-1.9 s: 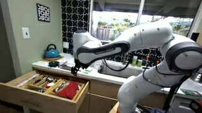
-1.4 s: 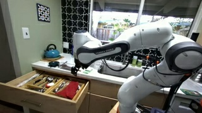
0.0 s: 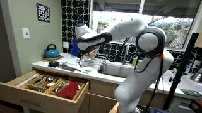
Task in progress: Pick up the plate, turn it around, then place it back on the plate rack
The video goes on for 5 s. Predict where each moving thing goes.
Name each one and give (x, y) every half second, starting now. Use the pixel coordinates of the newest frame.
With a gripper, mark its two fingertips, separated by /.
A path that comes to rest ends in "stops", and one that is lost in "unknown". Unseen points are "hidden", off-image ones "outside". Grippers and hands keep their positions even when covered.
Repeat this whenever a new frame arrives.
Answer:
gripper: (88, 55)/(81, 59) (93, 53)/(85, 55) (95, 52)/(88, 53) (95, 52)/(88, 52) (95, 51)/(90, 50) (94, 52)/(89, 50) (95, 53)/(90, 51) (93, 54)/(90, 52) (92, 53)/(90, 52) (91, 52)/(90, 51) (90, 51)/(90, 50)

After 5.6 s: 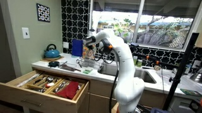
round cream plate: (89, 56) (89, 55) (89, 54) (89, 53) (89, 52) (91, 51) (93, 50) stops
gripper: (90, 50)/(89, 49) (89, 49)/(89, 49) (89, 48)/(88, 48) (88, 47)/(88, 47) (89, 47)/(88, 46) (90, 45)/(90, 45) (91, 45)/(91, 45) (92, 45)/(92, 45) (92, 45)/(92, 46) (93, 45)/(93, 45) (95, 45)/(94, 45)

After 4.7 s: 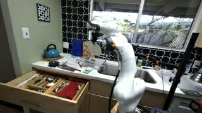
round cream plate: (94, 49) (93, 50) (92, 50) (92, 51) (93, 51) (92, 52) (91, 52) (91, 53) (91, 53) stops
gripper: (94, 44)/(94, 44) (94, 45)/(94, 45) (94, 46)/(94, 46) (94, 46)/(94, 47) (95, 47)/(96, 47) (94, 47)/(94, 47) (94, 47)/(94, 47) (94, 47)/(94, 47) (94, 48)/(94, 48) (94, 49)/(94, 49) (94, 50)/(94, 50)

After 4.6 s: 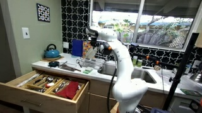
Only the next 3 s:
gripper: (94, 49)/(94, 49) (94, 50)/(94, 50) (93, 50)/(95, 50) (93, 49)/(97, 51) (92, 47)/(97, 48) (93, 41)/(98, 43) (96, 40)/(100, 42)

